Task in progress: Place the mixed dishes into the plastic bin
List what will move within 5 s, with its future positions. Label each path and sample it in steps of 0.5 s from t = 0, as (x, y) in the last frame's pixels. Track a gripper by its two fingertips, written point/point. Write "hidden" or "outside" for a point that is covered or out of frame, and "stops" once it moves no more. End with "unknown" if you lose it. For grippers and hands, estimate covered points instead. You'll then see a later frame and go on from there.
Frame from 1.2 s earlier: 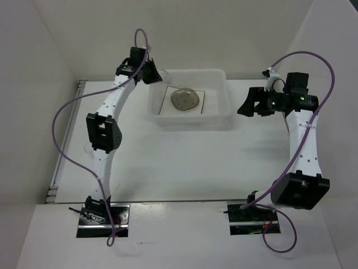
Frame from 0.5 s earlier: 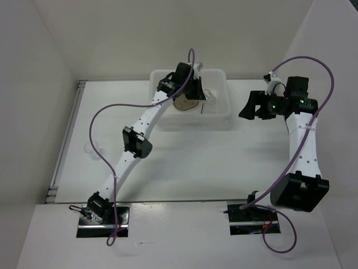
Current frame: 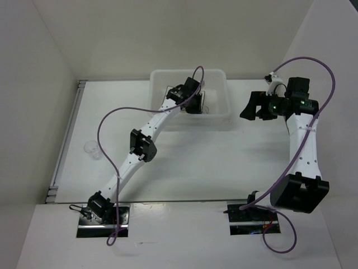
clear plastic cup: (92, 149) (92, 149) hidden hidden (92, 149) (92, 149) (92, 149) (93, 149) (92, 136) (137, 93) (184, 85)
robot's left gripper: (201, 115)/(201, 115) (203, 115)/(206, 115) (197, 102)/(208, 103) (137, 69)/(155, 62) (96, 107)/(114, 97) (87, 156)/(99, 140) (89, 162)/(97, 145) (91, 167)/(94, 150) (90, 154)/(90, 154) (124, 82)/(124, 81) (185, 91)/(185, 91)
robot's right gripper: (241, 115)/(256, 114) (241, 117)/(256, 117) (241, 119)/(256, 119) (239, 121)/(253, 121) (239, 122)/(252, 123) (238, 122)/(251, 123) (238, 123)/(251, 124) (239, 123)/(251, 124) stops

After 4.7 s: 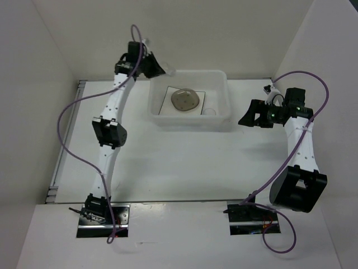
clear plastic cup: (209, 113) (209, 113) (209, 113) (210, 113) (210, 113) (210, 113) (209, 122) (209, 136) (210, 142) stops
clear plastic cup: (167, 69) (195, 95) (196, 99) (149, 78) (145, 65) (140, 68) (141, 70) (156, 75) (196, 101) (202, 119) (202, 123)
white plastic bin: (190, 98) (190, 98) (190, 98) (190, 98) (190, 98) (190, 98) (185, 112) (182, 129) (184, 132) stops
brown glass dish: (185, 99) (185, 99) (185, 99) (185, 99) (185, 99) (185, 99) (180, 113) (176, 130) (177, 133) stops
white square plate: (182, 103) (182, 103) (182, 103) (182, 103) (182, 103) (182, 103) (178, 117) (176, 134) (177, 137) stops
robot's left gripper: (163, 72)/(163, 72) (191, 97)/(192, 97) (198, 104)/(198, 104) (142, 77)/(143, 77) (141, 68)/(141, 68) (135, 72)/(136, 72) (136, 73)/(136, 73) (138, 74)/(139, 74) (195, 100)/(196, 100) (196, 122)/(197, 122) (189, 123)/(204, 124)
robot's right gripper: (239, 122)/(253, 123) (241, 123)/(255, 124) (242, 123)/(255, 124) (242, 118)/(256, 120) (223, 94)/(238, 91) (215, 96)/(227, 93) (219, 107)/(222, 107) (216, 125)/(221, 125) (233, 87)/(248, 88) (256, 83)/(273, 87) (252, 93)/(269, 96)

